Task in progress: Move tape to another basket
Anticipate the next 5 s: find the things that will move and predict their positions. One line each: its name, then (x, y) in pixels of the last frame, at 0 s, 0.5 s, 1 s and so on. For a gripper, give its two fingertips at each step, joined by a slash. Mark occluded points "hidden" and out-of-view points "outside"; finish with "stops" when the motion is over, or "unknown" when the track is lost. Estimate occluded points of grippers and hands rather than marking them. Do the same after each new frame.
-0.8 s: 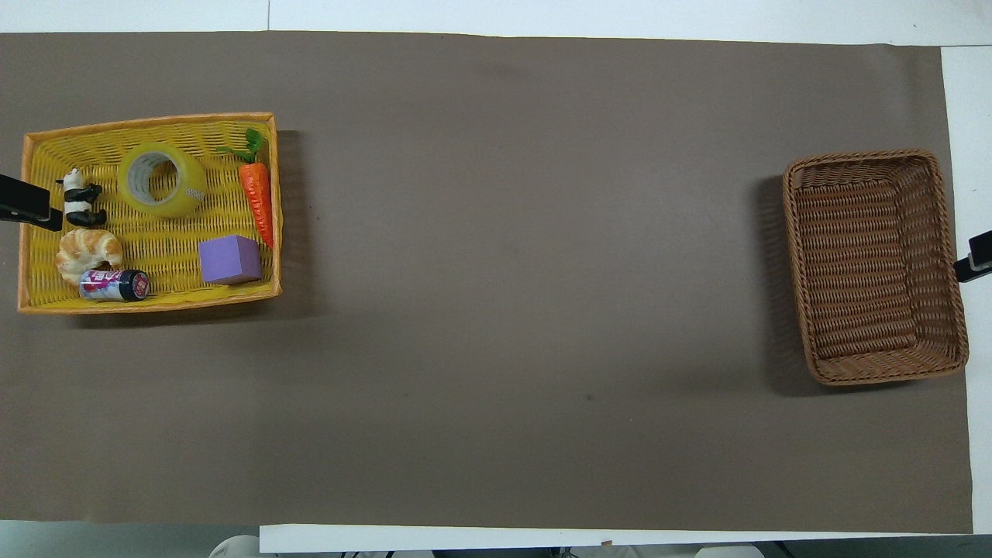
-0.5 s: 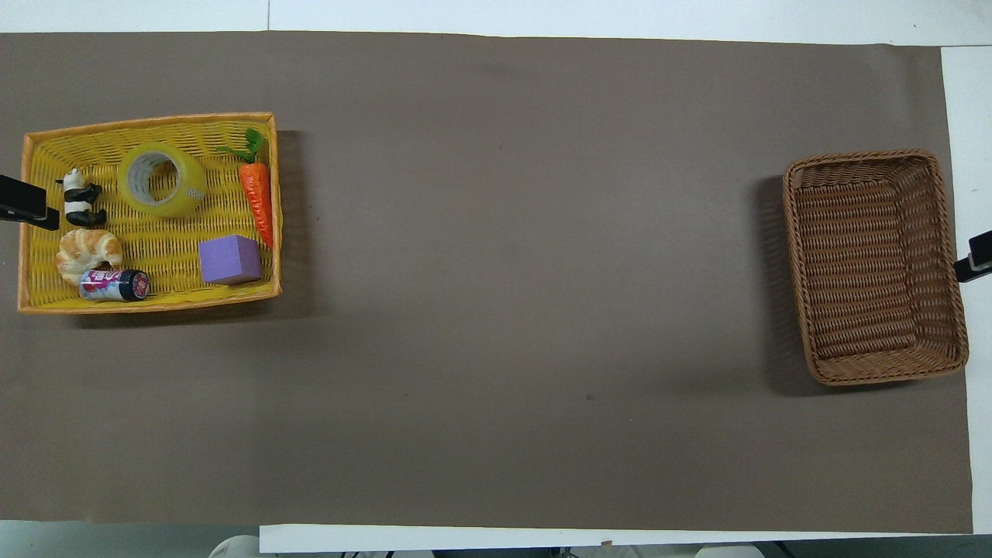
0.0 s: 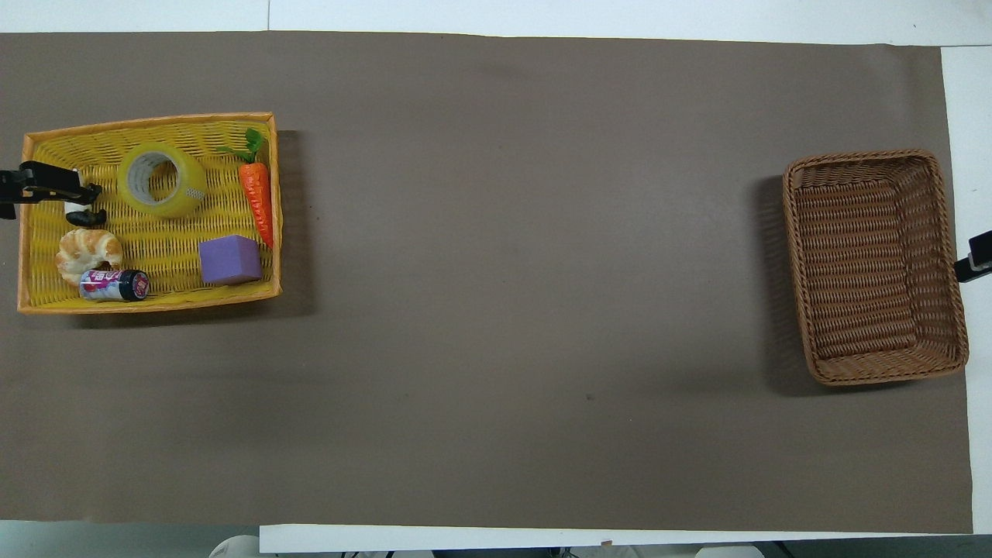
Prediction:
yellow tape roll: (163, 180) (163, 180) (165, 175) (167, 149) (259, 112) (459, 172) (507, 191) stops
robot's left gripper: (78, 195)/(8, 210) (134, 179)/(94, 189) (153, 181)/(126, 188) (145, 175)/(132, 180) (237, 122)/(225, 132) (457, 202)/(443, 209) (480, 207)/(466, 214) stops
robot's right gripper: outside/(962, 272) outside/(962, 272) outside/(962, 272) outside/(962, 272) outside/(962, 272) outside/(962, 273) (850, 231)/(814, 216) (619, 179)/(606, 144) (554, 185)/(537, 150) (539, 189)/(521, 158) (532, 185)/(520, 165)

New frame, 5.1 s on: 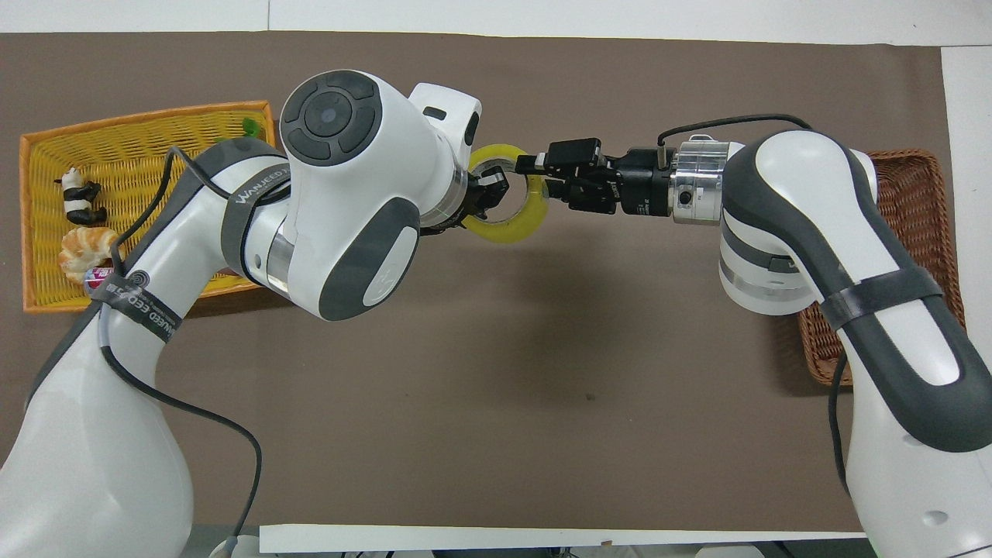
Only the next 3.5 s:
yellow tape roll: (504, 192) (594, 184) (776, 206) (881, 253) (857, 263) (874, 254) (883, 253) (883, 253)
robot's left gripper: (479, 211)/(465, 218) (468, 171)/(409, 205) (160, 113)/(102, 155) (27, 148)/outside (18, 157)/outside (0, 175)/outside (13, 181)/outside (40, 179)/outside
robot's right gripper: (532, 185)/(520, 166) (568, 192)/(554, 176) (835, 199)/(827, 192) (907, 246)/(905, 246) (880, 256)/(877, 258) (912, 238)/(897, 246) outside/(938, 212) outside/(949, 247)

